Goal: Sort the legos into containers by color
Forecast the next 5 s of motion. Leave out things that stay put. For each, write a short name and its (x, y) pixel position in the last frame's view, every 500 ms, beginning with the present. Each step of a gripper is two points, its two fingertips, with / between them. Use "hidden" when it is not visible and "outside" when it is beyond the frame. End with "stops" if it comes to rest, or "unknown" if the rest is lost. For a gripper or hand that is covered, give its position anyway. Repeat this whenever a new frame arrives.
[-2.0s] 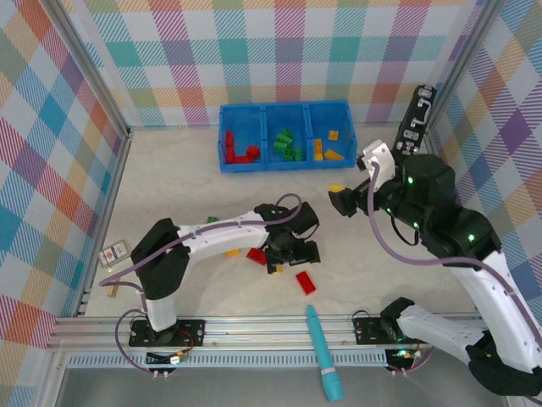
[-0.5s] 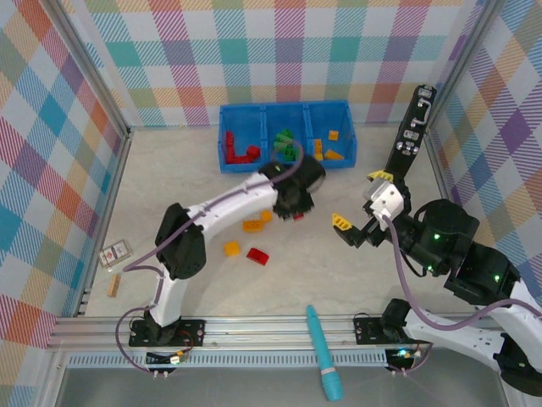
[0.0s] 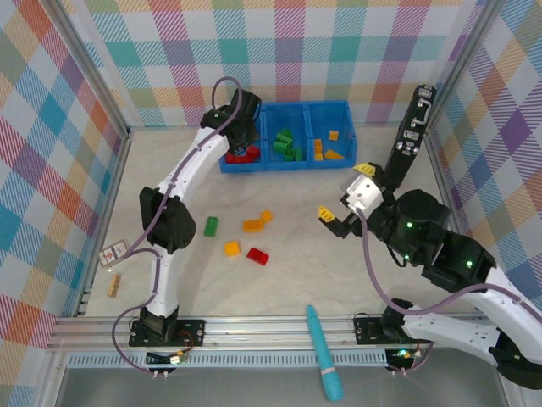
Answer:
small orange lego brick: (266, 216) (266, 216) (266, 216) (266, 216) (266, 216) hidden hidden hidden hidden hidden (332, 129)
robot's left gripper: (238, 142)/(246, 138) (233, 138)/(245, 131) (229, 140)/(245, 136) (246, 192)/(263, 201) (260, 203)/(275, 213) (259, 209)/(273, 219) (257, 211)/(271, 219) (261, 212)/(269, 216) (300, 168)/(309, 172) (330, 130)/(341, 131) (317, 132)/(331, 132)
robot's right gripper: (321, 204)/(351, 171) (310, 184)/(341, 157) (309, 174)/(342, 150) (308, 170)/(340, 148) (308, 169)/(340, 147) (312, 166)/(345, 146) (312, 165)/(344, 145) (312, 164)/(345, 144) (321, 158)/(355, 140) (323, 160)/(357, 142) (327, 158)/(362, 142)

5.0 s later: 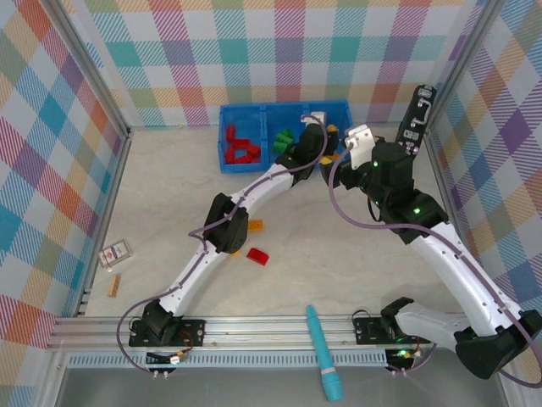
long orange lego brick: (252, 226) (252, 226) (252, 226) (252, 226) (254, 223) (257, 220) (259, 218) hidden (326, 135) stops
robot's left gripper: (317, 132)/(331, 132) (301, 123)/(318, 125) (251, 178)/(272, 188) (244, 211)/(258, 229) (248, 211)/(258, 229) (249, 223)/(256, 236) (255, 220)/(260, 226) (307, 150)/(314, 154) (321, 134)/(328, 136) (320, 122)/(334, 125) (287, 125)/(302, 129)
robot's right gripper: (327, 158)/(362, 142) (327, 157)/(362, 141) (325, 157)/(359, 142) (322, 147)/(356, 135) (325, 146)/(358, 135) (329, 144)/(362, 136) (332, 143)/(366, 135) (337, 139)/(371, 132) (340, 136)/(375, 129) stops

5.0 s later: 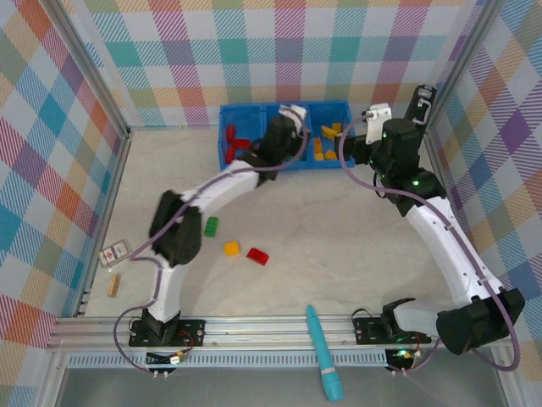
square yellow-orange lego brick: (231, 248) (231, 248) (231, 248) (231, 248) hidden hidden hidden (332, 144) stops
robot's left gripper: (288, 125)/(303, 130) (219, 205)/(239, 203) (219, 245)/(239, 240) (221, 253)/(240, 247) (229, 253)/(239, 250) (298, 179)/(308, 179) (325, 144)/(335, 143) (320, 136)/(333, 136) (317, 138)/(332, 139) (261, 151)/(280, 156) (241, 224)/(261, 233)
robot's right gripper: (342, 135)/(378, 129) (342, 136)/(376, 131) (339, 138)/(372, 135) (338, 141)/(371, 137) (335, 143)/(368, 139) (338, 136)/(372, 131) (340, 137)/(374, 132) (341, 140)/(375, 134) (342, 142)/(376, 137) (344, 145)/(378, 139) (338, 146)/(371, 142)

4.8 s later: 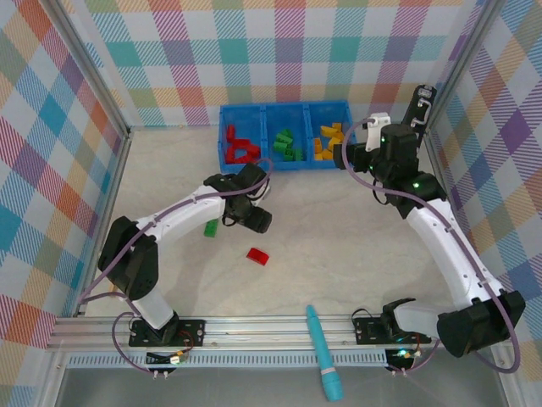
red lego brick: (257, 256) (257, 256) (257, 256) (257, 256) hidden hidden hidden hidden hidden hidden (241, 151)
robot's left gripper: (242, 215)/(262, 224) (248, 238)/(268, 248) (256, 247)/(277, 257) (245, 246)/(269, 257) (246, 253)/(266, 261) (246, 250)/(262, 256) (230, 150)/(249, 152) (238, 139)/(256, 141) (229, 132)/(249, 132) (222, 141)/(243, 141) (190, 170)/(214, 171)
robot's right gripper: (341, 146)/(374, 141) (334, 145)/(366, 142) stops

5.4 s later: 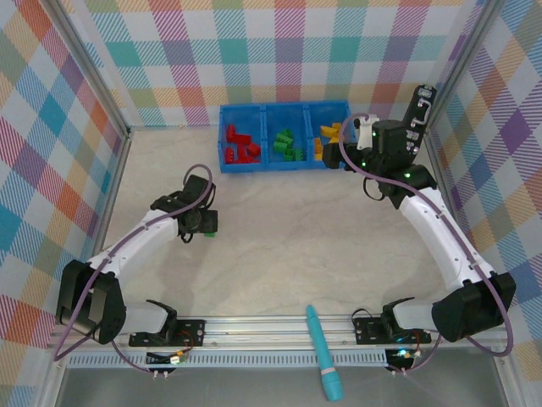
green lego brick: (211, 226) hidden hidden hidden hidden hidden hidden (293, 153) stops
robot's left gripper: (186, 222)/(208, 222) (197, 228)/(218, 229) (202, 230)/(222, 231) (214, 226)/(222, 226) (269, 155)/(278, 156) (284, 144)/(295, 144) (258, 144)/(286, 150) (175, 185)/(207, 186) (156, 216)/(185, 210) (168, 203)/(196, 199) (169, 203)/(197, 199)
robot's right gripper: (328, 149)/(359, 148) (325, 154)/(354, 153) (324, 156)/(353, 155) (325, 155)/(354, 154) (329, 168)/(359, 166) (332, 167)/(362, 166) (337, 181)/(367, 180) (342, 206)/(372, 203) (347, 205)/(377, 202) (362, 194)/(390, 195) (357, 195)/(385, 195)

